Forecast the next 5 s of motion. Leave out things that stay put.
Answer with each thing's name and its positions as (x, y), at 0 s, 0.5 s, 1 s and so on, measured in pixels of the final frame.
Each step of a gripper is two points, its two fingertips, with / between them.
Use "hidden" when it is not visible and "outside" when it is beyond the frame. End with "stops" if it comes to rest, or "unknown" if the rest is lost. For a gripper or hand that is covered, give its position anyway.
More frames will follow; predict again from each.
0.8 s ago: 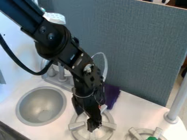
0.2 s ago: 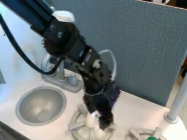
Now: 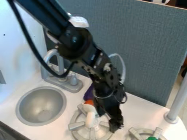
green toy broccoli: (152, 139) (152, 139) hidden hidden (152, 139) hidden hidden (110, 135) (87, 132) (72, 130) (57, 128)
black robot gripper: (101, 116)/(113, 132) (123, 125)/(135, 138) (138, 134)/(151, 139) outside outside outside outside (104, 130)/(110, 134) (81, 126)/(87, 130) (66, 125)/(72, 129) (51, 123)/(58, 127)

